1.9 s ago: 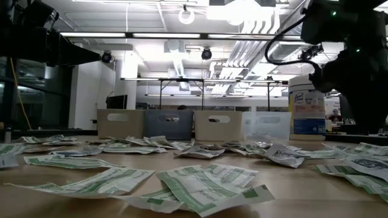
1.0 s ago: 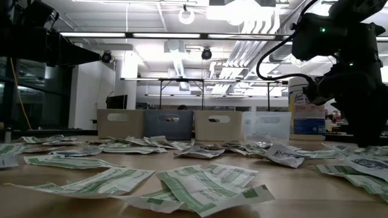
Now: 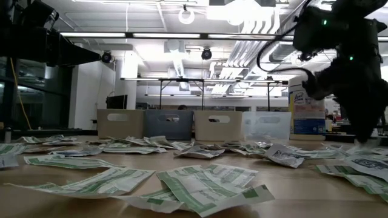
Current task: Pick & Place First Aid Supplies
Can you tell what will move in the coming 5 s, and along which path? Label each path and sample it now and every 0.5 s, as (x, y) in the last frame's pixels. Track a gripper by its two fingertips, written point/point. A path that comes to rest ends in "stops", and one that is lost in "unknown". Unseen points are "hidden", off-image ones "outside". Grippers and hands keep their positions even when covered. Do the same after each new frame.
green and white bandage packet: (365, 148) (343, 128) (321, 115) (284, 99) (269, 93) (263, 102) hidden hidden hidden hidden hidden
robot's right gripper: (364, 140)/(364, 140) (345, 109)/(345, 109) (325, 95)/(325, 95) (291, 83)/(291, 83) (279, 80)/(279, 80) (269, 93)/(269, 93) (262, 109)/(262, 109) (257, 110)/(261, 112) (259, 101)/(267, 105) (294, 109)/(304, 115) (334, 107)/(345, 108)

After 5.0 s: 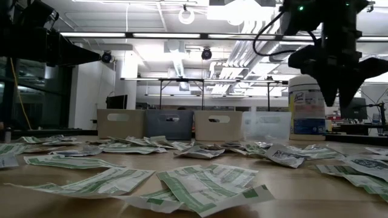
small white sachet: (378, 150) (378, 150) (378, 150) (378, 150) (378, 151) (377, 151) (367, 142) (351, 127) (312, 109) (268, 91) (226, 93)
robot's right gripper: (334, 107)/(345, 108) (350, 127)/(361, 125) (365, 140)/(377, 135) (366, 149)/(379, 144) (373, 162)/(387, 158) (374, 162)/(378, 161) (369, 157)/(369, 157) (338, 128)/(338, 128) (308, 109)/(308, 109) (260, 88)/(260, 88) (221, 93)/(221, 93)

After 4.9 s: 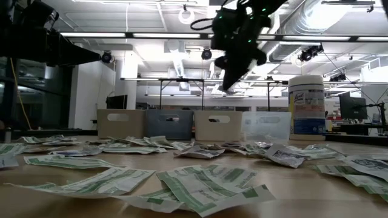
small white sachet: (227, 90) (219, 114) hidden hidden hidden hidden hidden hidden hidden hidden hidden
square white wipe packet: (381, 158) (381, 158) (381, 158) (381, 158) (381, 158) (381, 158) (381, 158) (381, 158) (381, 158) (381, 158) (380, 146)
robot's right gripper: (225, 90)/(225, 90) (213, 114)/(213, 114) (214, 118)/(214, 118) (221, 107)/(220, 108) (261, 96)/(259, 98) (326, 102)/(326, 108) outside outside outside outside outside

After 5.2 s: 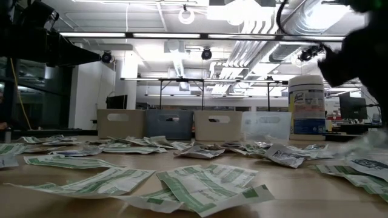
square white wipe packet: (380, 139) (313, 74) (265, 40) (257, 29) (253, 11) (257, 10) (257, 12) (249, 19) (237, 20) (218, 11) (196, 4)
green and white bandage packet: (356, 146) (307, 147) stops
robot's left gripper: (99, 57)/(98, 56) (99, 57)/(97, 56) (99, 57)/(98, 56) (99, 57)/(98, 56) (99, 57)/(98, 56) (99, 57)/(98, 56) (99, 57)/(98, 56) (99, 57)/(98, 56) (95, 55)/(100, 50) (98, 50)/(99, 36) (102, 40)/(96, 14)
robot's right gripper: outside (297, 64)/(297, 64) (266, 32)/(266, 32) (262, 21)/(262, 20) outside outside outside (253, 14)/(253, 14) (243, 9)/(243, 9) (221, 2)/(221, 2) outside

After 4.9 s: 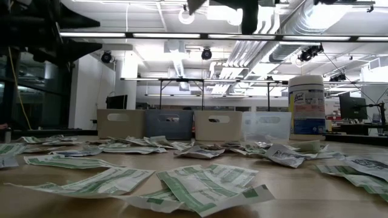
square white wipe packet: (196, 4) hidden hidden hidden hidden hidden hidden hidden hidden (173, 33) (177, 70)
robot's left gripper: (101, 43)/(98, 21) (111, 45)/(106, 15) (151, 3)/outside outside outside outside outside outside outside (168, 44)/(168, 44) (175, 75)/(175, 75)
robot's right gripper: outside outside outside outside outside outside outside outside outside (203, 20)/(209, 13) (217, 17)/(225, 16)

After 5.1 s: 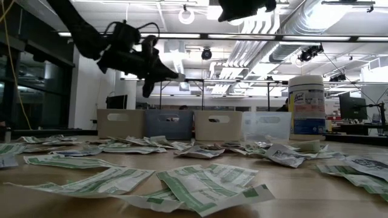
robot's left gripper: (177, 78)/(177, 78) (172, 91)/(172, 91) (170, 105)/(172, 102) (168, 77)/(170, 71) (149, 43)/(150, 37) (124, 38)/(124, 31) (101, 30)/(93, 19) (81, 17)/(67, 4) (79, 16)/(64, 2) (79, 17)/(63, 3) (79, 19)/(64, 5)
robot's right gripper: (219, 20)/(227, 20) (232, 50)/(239, 54) (233, 52)/(239, 57) (257, 64)/(264, 67) (287, 76)/(291, 79) (338, 75)/(345, 80) outside outside outside outside outside

